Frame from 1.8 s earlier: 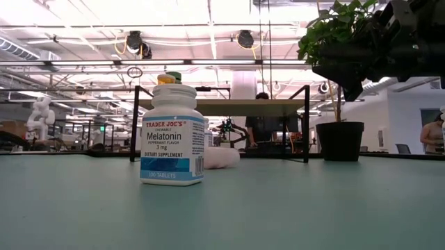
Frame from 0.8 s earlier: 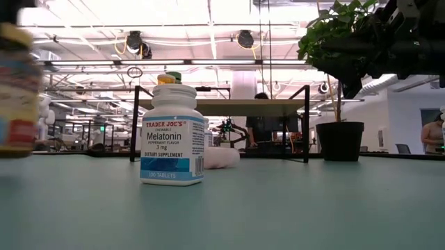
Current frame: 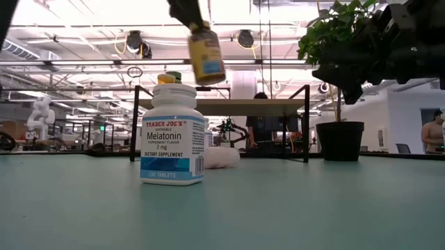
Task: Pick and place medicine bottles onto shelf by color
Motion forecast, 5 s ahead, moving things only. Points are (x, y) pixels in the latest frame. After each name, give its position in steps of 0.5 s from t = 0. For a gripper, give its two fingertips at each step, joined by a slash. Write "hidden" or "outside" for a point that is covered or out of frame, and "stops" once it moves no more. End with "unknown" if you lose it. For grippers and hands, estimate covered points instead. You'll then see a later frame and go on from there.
brown bottle with yellow label: (207, 54) (202, 83) stops
robot's left gripper: (200, 34)/(203, 29) (200, 68)/(203, 68) (198, 69)/(202, 68) (200, 69)/(203, 67) (197, 66)/(201, 66) (195, 11)/(200, 5) (219, 18)/(222, 13) (29, 46)/(35, 29) outside outside outside
robot's right gripper: (320, 64)/(315, 77) (319, 84)/(315, 95) (318, 82)/(315, 93) (318, 82)/(315, 93) (317, 79)/(314, 91) (316, 77)/(313, 89) (322, 67)/(317, 80) (325, 67)/(319, 81) (320, 51)/(314, 63) (315, 54)/(311, 65) (315, 53)/(311, 64)

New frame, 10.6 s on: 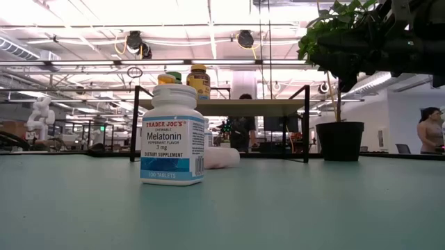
white bottle with maroon label: hidden hidden hidden hidden (159, 42) (193, 67) (199, 76) (197, 79) stops
robot's left gripper: outside outside outside outside (168, 24)/(167, 11) (194, 55)/(195, 52) (199, 66)/(199, 64) (196, 67)/(197, 65) stops
robot's right gripper: (318, 47)/(312, 61) (318, 47)/(312, 60) (318, 47)/(312, 60) (318, 43)/(312, 57) (319, 56)/(313, 69) (313, 67)/(310, 79) (313, 77)/(310, 88) stops

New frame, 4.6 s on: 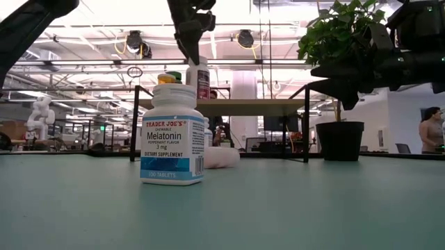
robot's left gripper: (196, 67)/(198, 66) (194, 67)/(196, 67) (192, 64)/(194, 65) (192, 43)/(196, 42) (215, 13)/(218, 4) (208, 2)/outside (181, 64)/(177, 56) (182, 50)/(178, 42) (183, 51)/(180, 38) (171, 45)/(163, 22) (162, 63)/(153, 33)
robot's right gripper: (313, 77)/(310, 88) (313, 77)/(310, 88) (313, 78)/(311, 89) (313, 77)/(310, 88) (320, 51)/(312, 64) (312, 27)/(306, 41) outside/(312, 27) (373, 28)/(357, 42) outside outside outside

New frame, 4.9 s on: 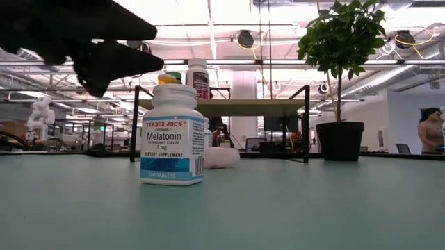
clear bottle with green and orange label: hidden hidden hidden hidden (395, 36) (293, 36) (219, 53) (200, 68) (199, 74) stops
robot's left gripper: (161, 61)/(153, 33) (166, 62)/(159, 28) (168, 62)/(163, 28) (170, 62)/(166, 31) (193, 46)/(197, 26) (156, 58)/(157, 48) (141, 93)/(143, 96) (146, 103)/(147, 110) (152, 105)/(153, 112) stops
robot's right gripper: outside outside outside outside outside (286, 2)/(281, 23) (217, 38)/(220, 46) (205, 55)/(209, 60) (203, 56)/(206, 61) (202, 56)/(205, 60) (198, 52)/(202, 57)

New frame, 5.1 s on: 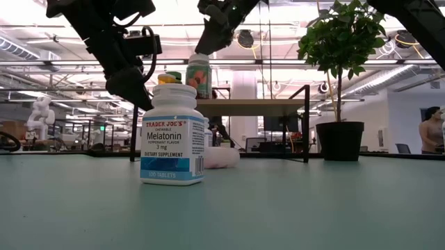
robot's left gripper: (152, 105)/(153, 112) (143, 105)/(145, 113) (141, 105)/(144, 113) (143, 105)/(147, 112) (142, 106)/(145, 113) (144, 104)/(147, 112) (174, 87)/(177, 94) (193, 73)/(196, 75) (196, 69)/(199, 70) (196, 69)/(199, 70) (198, 67)/(202, 64)
robot's right gripper: (199, 52)/(203, 56) (209, 54)/(212, 56) (220, 79)/(223, 79) (208, 82)/(210, 83) (214, 76)/(216, 78) (244, 72)/(244, 75) (367, 56)/(355, 64) outside/(413, 71) outside/(437, 106) outside/(444, 108) (440, 86)/(395, 86)

